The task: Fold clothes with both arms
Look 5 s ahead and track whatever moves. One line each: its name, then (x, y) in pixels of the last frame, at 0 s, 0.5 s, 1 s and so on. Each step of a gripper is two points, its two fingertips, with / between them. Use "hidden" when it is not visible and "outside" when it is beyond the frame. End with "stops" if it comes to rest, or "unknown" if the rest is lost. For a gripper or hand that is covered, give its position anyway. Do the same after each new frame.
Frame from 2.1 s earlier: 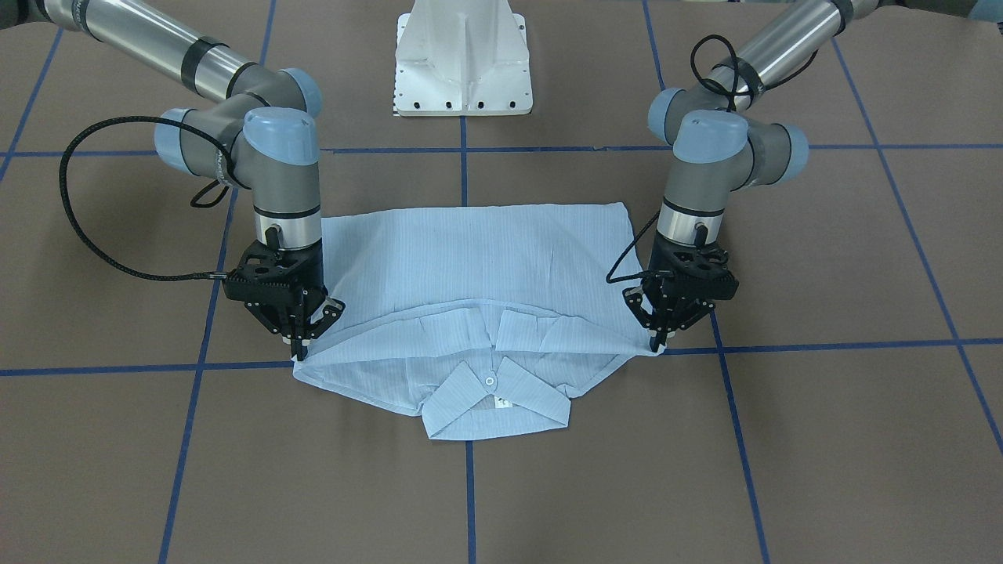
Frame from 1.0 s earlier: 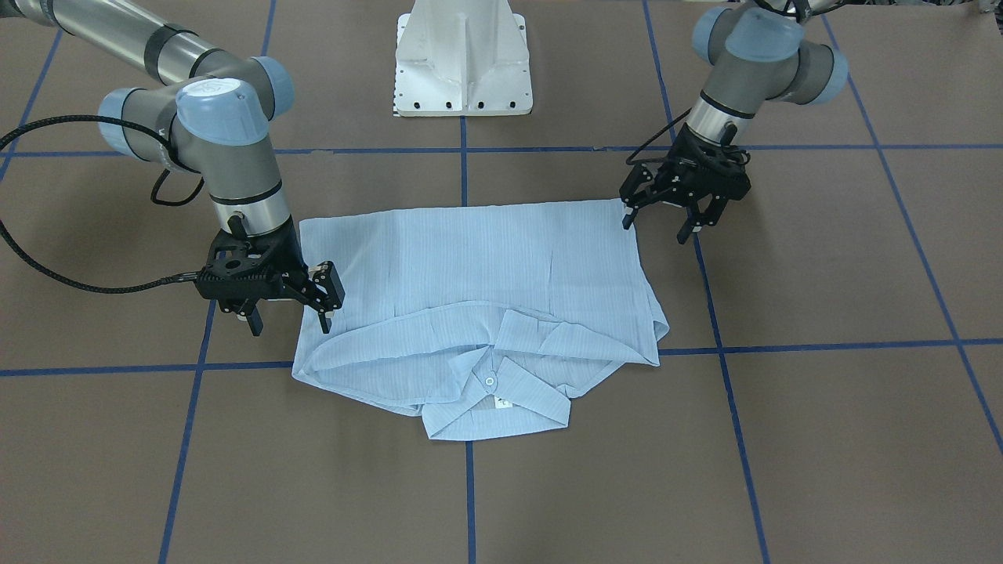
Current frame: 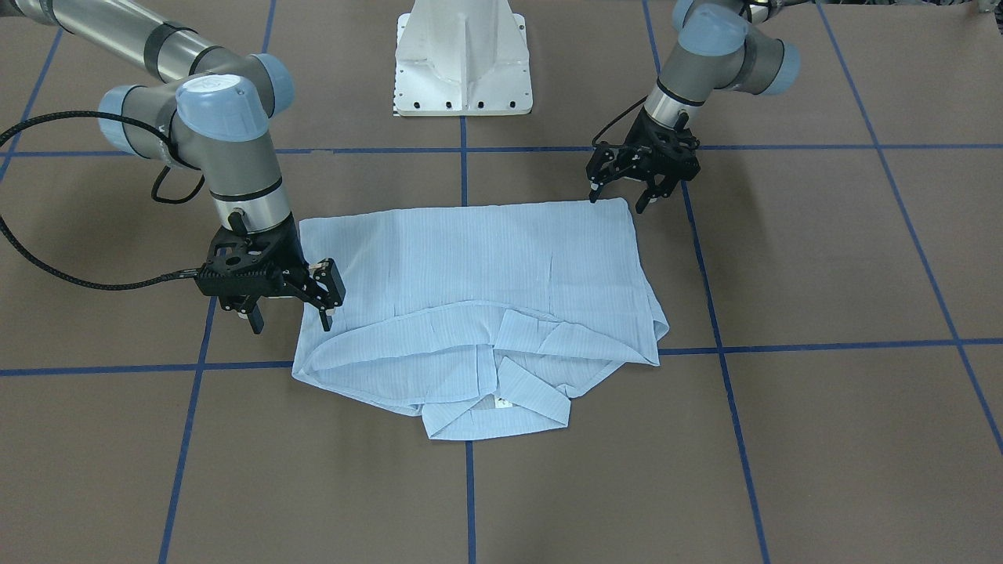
light blue collared shirt: (478, 306) (482, 307) (485, 309) (489, 310) (538, 329) (573, 350) (579, 375) (583, 389) stops
robot's left gripper: (636, 212)/(593, 202) (623, 213)/(594, 206) (604, 207)/(604, 206) (642, 225)/(641, 225) (739, 324)/(738, 324) (729, 462)/(728, 462) (772, 496)/(750, 492) (806, 453)/(739, 436) (805, 445)/(738, 427) stops
robot's right gripper: (326, 329)/(262, 331) (326, 329)/(263, 331) (327, 328)/(264, 330) (334, 323)/(272, 326) (348, 315)/(287, 317) (380, 292)/(321, 295) (406, 284)/(347, 288) (466, 316)/(410, 307) (462, 339)/(420, 328) (467, 358)/(434, 348) (463, 362)/(436, 354)

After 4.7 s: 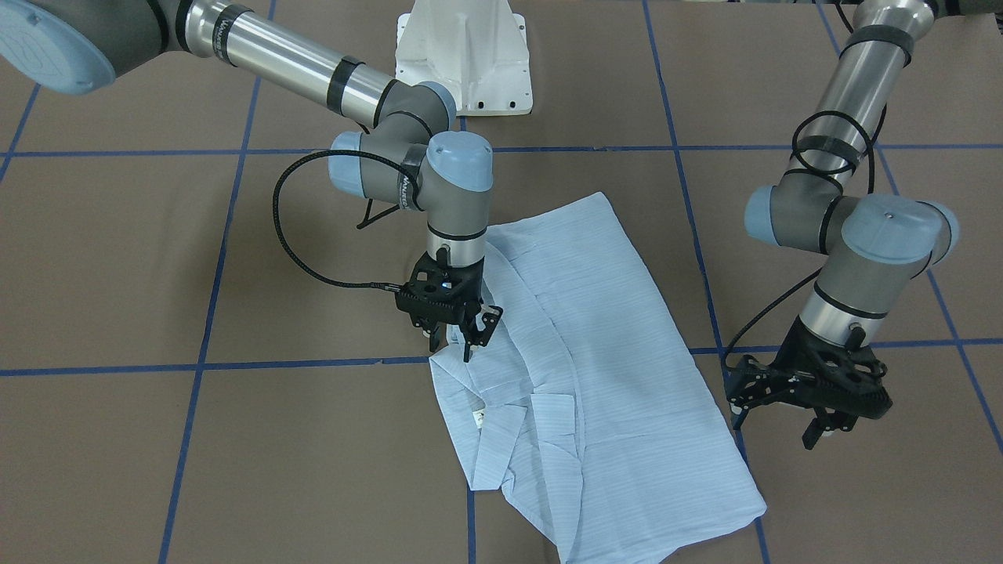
light blue collared shirt: (583, 389) (577, 387) (570, 385) (551, 378) (504, 359) stops
robot's left gripper: (802, 444)/(736, 426) (801, 444)/(735, 426) (800, 443)/(733, 425) (796, 441)/(731, 424) (795, 441)/(730, 424) (795, 440)/(729, 423) (810, 416)/(747, 393) (838, 405)/(775, 379) stops
robot's right gripper: (466, 360)/(435, 350) (457, 362)/(441, 357) (450, 357)/(450, 357) (413, 324)/(413, 324) (376, 276)/(375, 276) (417, 272)/(381, 268) (489, 300)/(432, 290) (505, 313)/(450, 304) (493, 316)/(440, 307) (477, 315)/(425, 307) (435, 327)/(382, 321)

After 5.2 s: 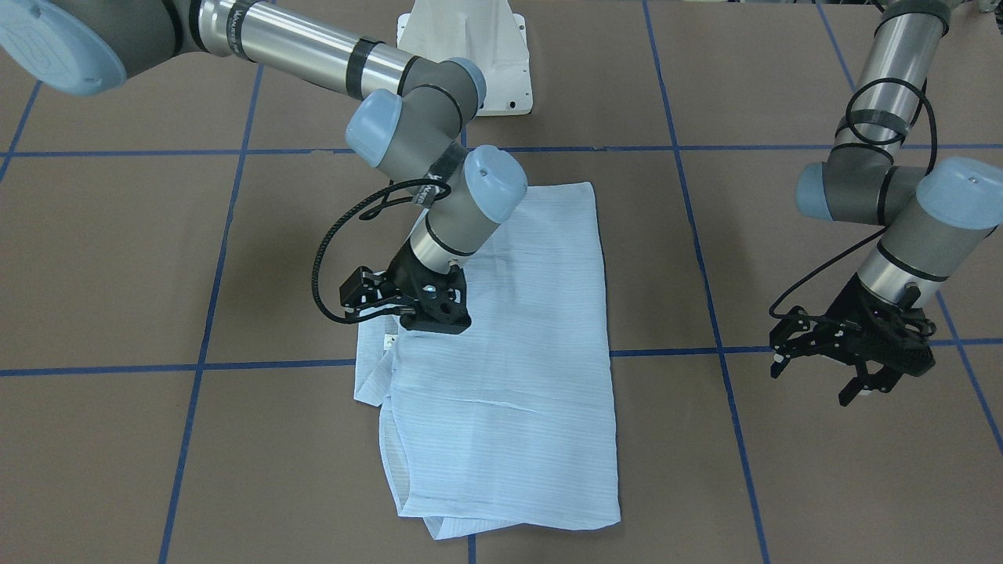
robot's left gripper: (837, 401)/(774, 375) (833, 397)/(770, 371) (783, 339)/(726, 317) (697, 244)/(651, 226) (631, 213)/(594, 205) (592, 205)/(561, 202) (598, 205)/(567, 203) (597, 203)/(566, 201) (594, 201)/(565, 199) (589, 202)/(569, 201) (574, 199)/(573, 199)
robot's right gripper: (406, 326)/(352, 320) (368, 309)/(308, 305) (383, 247)/(317, 247) (386, 228)/(325, 229) (382, 229)/(324, 231) (383, 229)/(324, 231) (383, 229)/(324, 232) (382, 229)/(324, 231) (382, 229)/(324, 231) (383, 228)/(325, 230) (389, 224)/(332, 225)

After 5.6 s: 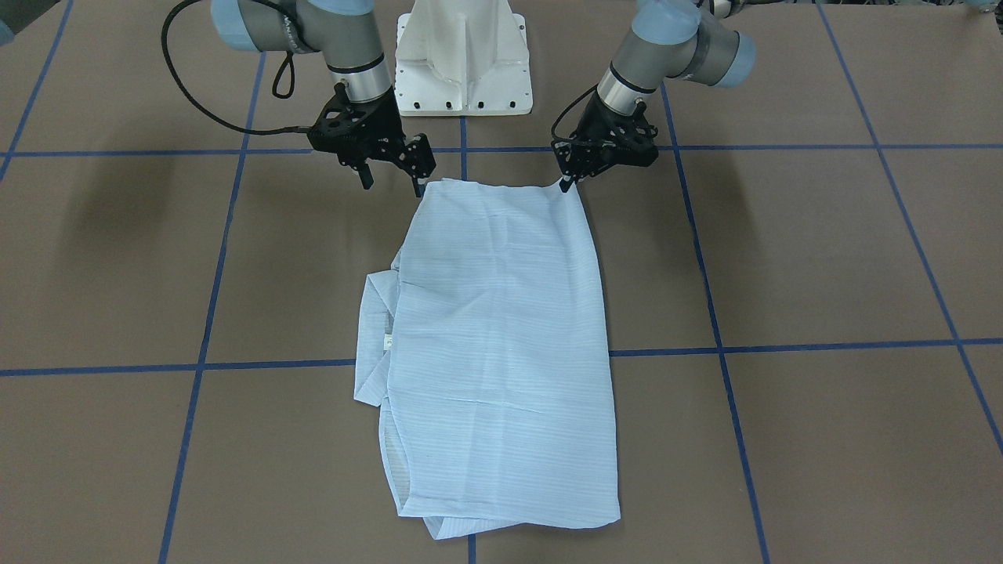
light blue collared shirt: (497, 357) (496, 357) (495, 357) (495, 357) (495, 357) (495, 354) (494, 349) (485, 288) (474, 209) (477, 225) (480, 240)
robot's left gripper: (565, 191)/(564, 191) (562, 189)/(561, 189) (560, 187)/(560, 187) (559, 185)/(559, 185) (559, 184)/(558, 184) (558, 183)/(557, 183) (550, 168)/(550, 168) (519, 96)/(518, 96) (503, 27)/(502, 27) (505, 28)/(504, 28) (531, 103)/(530, 103)
robot's right gripper: (419, 196)/(371, 189) (441, 186)/(403, 170) (457, 195)/(425, 177) (460, 200)/(430, 182) (462, 203)/(443, 190) (461, 205)/(450, 197) (442, 195)/(441, 194) (422, 131)/(421, 130) (402, 69)/(400, 69) (414, 87)/(413, 86) (434, 123)/(432, 123)

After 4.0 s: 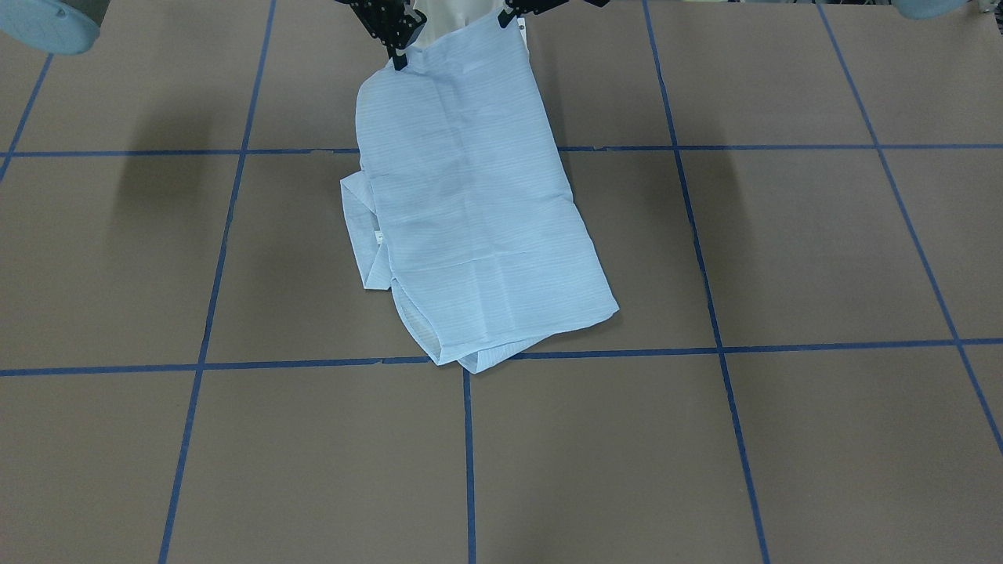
light blue collared shirt: (473, 208) (477, 224) (480, 239) (484, 254) (488, 265) (493, 274) (499, 281) (505, 287) stops
robot's left gripper: (503, 30)/(503, 30) (504, 26)/(503, 26) (529, 97)/(528, 97) (568, 179)/(567, 179) (589, 249)/(589, 249) (605, 293)/(605, 293) (615, 303)/(615, 303) (616, 319)/(615, 319) (660, 329)/(620, 329) (695, 309)/(635, 302) (696, 307)/(636, 300)
robot's right gripper: (402, 70)/(401, 69) (413, 85)/(412, 84) (432, 119)/(430, 119) (465, 198)/(464, 198) (490, 282)/(488, 282) (490, 316)/(488, 315) (483, 329)/(476, 327) (477, 340)/(464, 336) (493, 338)/(448, 326) (468, 312)/(414, 300) (445, 253)/(393, 243)

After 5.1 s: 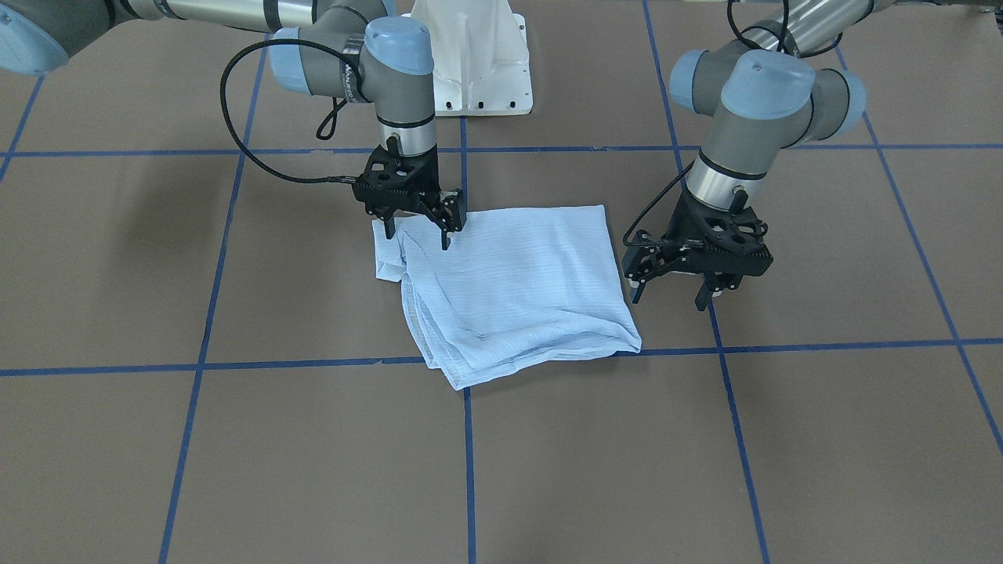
robot's left gripper: (696, 307)/(636, 300) (695, 307)/(635, 300) (695, 307)/(635, 300) (702, 294)/(642, 286) (769, 217)/(710, 202) (900, 185)/(832, 168) outside outside outside stops
robot's right gripper: (444, 249)/(393, 239) (438, 239)/(389, 232) (437, 239)/(387, 233) (391, 247)/(331, 242) (177, 265)/(98, 270) outside outside outside outside stops

